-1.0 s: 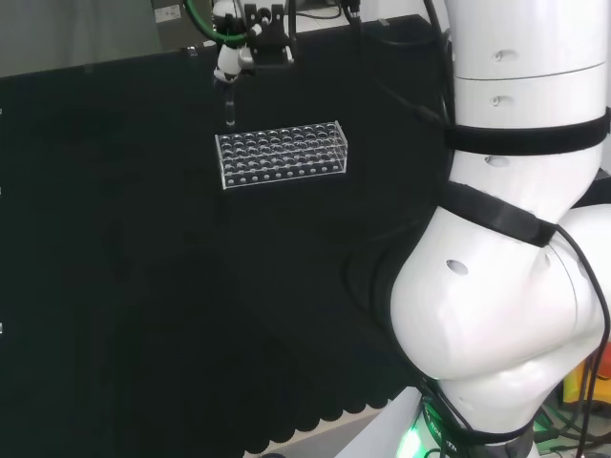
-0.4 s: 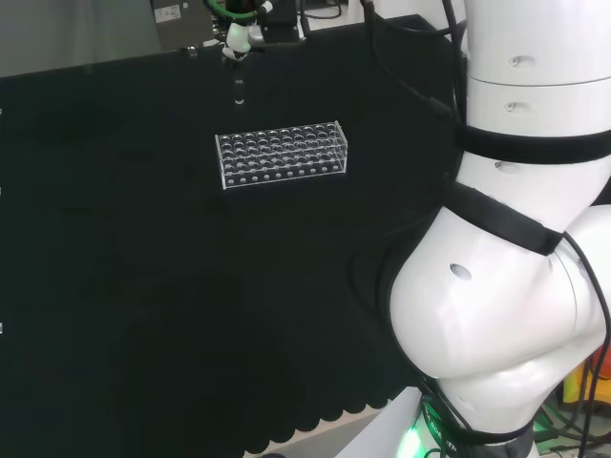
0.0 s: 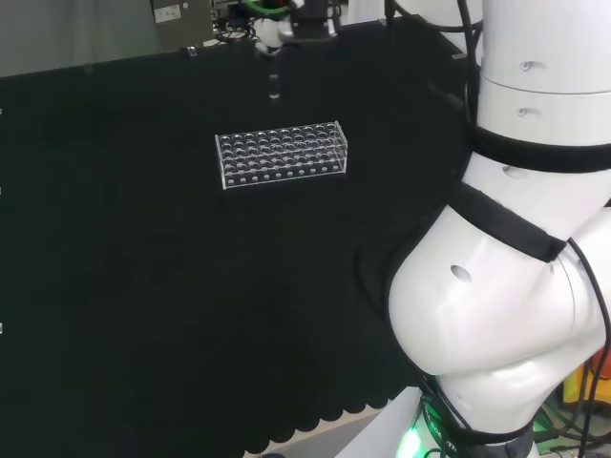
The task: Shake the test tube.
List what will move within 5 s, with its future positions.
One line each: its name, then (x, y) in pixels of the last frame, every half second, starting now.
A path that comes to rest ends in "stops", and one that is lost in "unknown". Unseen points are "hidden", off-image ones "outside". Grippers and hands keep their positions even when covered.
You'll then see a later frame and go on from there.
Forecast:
clear test tube: (274, 74) (365, 63) (424, 52) (368, 58) (300, 63) (250, 64) (303, 64) (375, 56) (391, 49) (334, 53) (277, 56)
robot's hand: (264, 58) (355, 48) (413, 36) (358, 43) (289, 47) (241, 48) (288, 50) (376, 40) (392, 36) (335, 44) (269, 40)

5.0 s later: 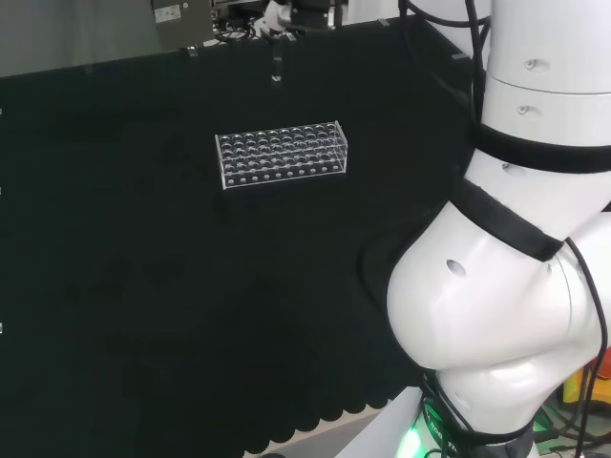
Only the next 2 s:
clear test tube: (277, 56) (312, 58) (347, 61) (373, 60) (388, 59)
robot's hand: (269, 40) (269, 42) (332, 48) (392, 38) (360, 50)

